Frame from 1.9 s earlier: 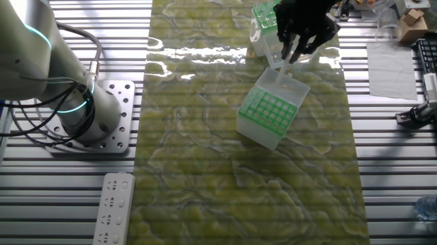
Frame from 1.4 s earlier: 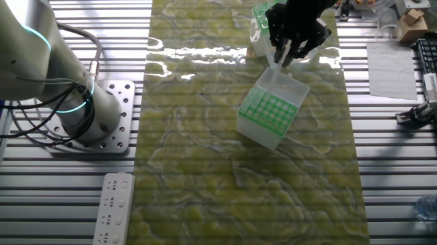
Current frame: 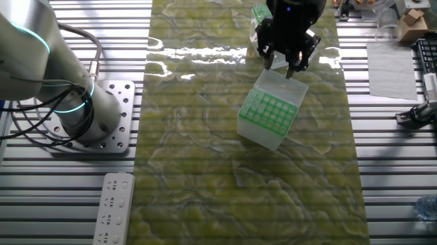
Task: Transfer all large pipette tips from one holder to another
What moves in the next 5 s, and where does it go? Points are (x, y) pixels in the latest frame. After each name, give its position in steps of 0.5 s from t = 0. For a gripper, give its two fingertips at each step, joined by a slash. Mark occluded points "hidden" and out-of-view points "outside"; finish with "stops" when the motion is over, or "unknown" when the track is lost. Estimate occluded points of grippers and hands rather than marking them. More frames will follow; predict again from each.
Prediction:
gripper: (272, 68)/(286, 75) (277, 52)/(291, 62) (282, 23)/(287, 30) (280, 8)/(283, 14) (278, 9)/(280, 20) (274, 16)/(275, 22) (274, 17)/(274, 23) (273, 18)/(274, 24) (271, 20)/(272, 26) (272, 20)/(272, 23) (272, 10)/(273, 12)

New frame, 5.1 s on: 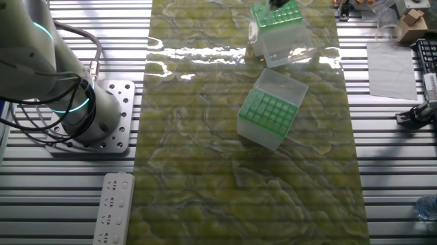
large translucent pipette tip: (268, 14) (267, 5) (272, 5) (277, 4) (282, 3) (288, 24) (293, 44) (297, 60) (292, 61) (287, 61) (282, 65)
gripper: (272, 7)/(273, 10) outside outside outside outside (303, 3)/(306, 6) (304, 31)/(307, 33) (298, 56)/(301, 58) (292, 58)/(295, 60) (287, 59)/(290, 62) (284, 61)/(287, 63)

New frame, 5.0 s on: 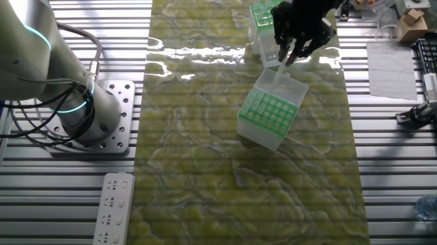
large translucent pipette tip: (282, 65) (279, 69) (274, 80) (264, 102) (261, 110) stops
gripper: (284, 61)/(287, 63) (281, 63)/(285, 65) (278, 69)/(282, 71) (275, 68)/(285, 73) (278, 55)/(289, 64) (285, 29)/(289, 36) (277, 4)/(282, 15) outside/(277, 10) (275, 2)/(277, 8) (273, 0)/(279, 10) outside/(278, 9)

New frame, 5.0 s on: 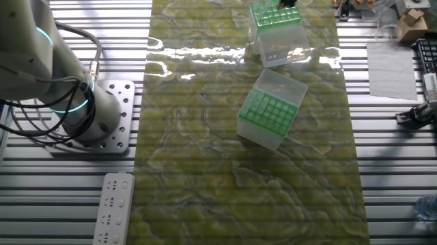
large translucent pipette tip: (266, 11) (266, 11) (266, 11) (266, 11) (266, 11) (266, 11) (266, 10) (264, 5) (264, 1) hidden hidden
gripper: outside/(278, 9) outside/(273, 5) outside/(272, 5) outside/(272, 6) outside/(271, 8) (267, 2)/(270, 7) (268, 2)/(270, 4) outside outside outside outside

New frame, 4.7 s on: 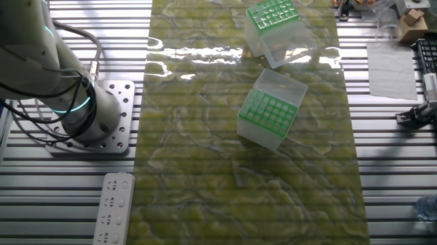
large translucent pipette tip: hidden hidden (287, 16) (287, 36) (290, 37) (287, 45) (284, 52) (279, 63) (276, 68) (275, 71) (266, 96)
gripper: outside outside (292, 5)/(295, 7) (289, 26)/(292, 28) (291, 24)/(294, 26) (291, 24)/(294, 26) (290, 33)/(292, 35) (285, 49)/(288, 51) (280, 52)/(283, 55) (279, 55)/(282, 57) (278, 62)/(281, 65)

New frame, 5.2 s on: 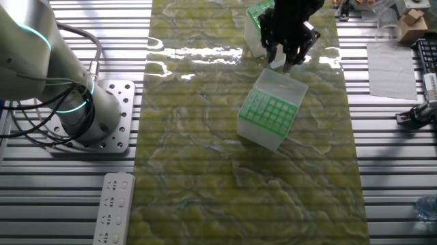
gripper: (275, 64)/(281, 68) (276, 53)/(289, 63) (278, 24)/(287, 36) (269, 9)/(275, 21) (268, 7)/(275, 19) (266, 7)/(276, 18) (254, 6)/(265, 14) (249, 7)/(260, 15) (248, 13)/(260, 20) (250, 16)/(261, 23) (253, 17)/(263, 24)

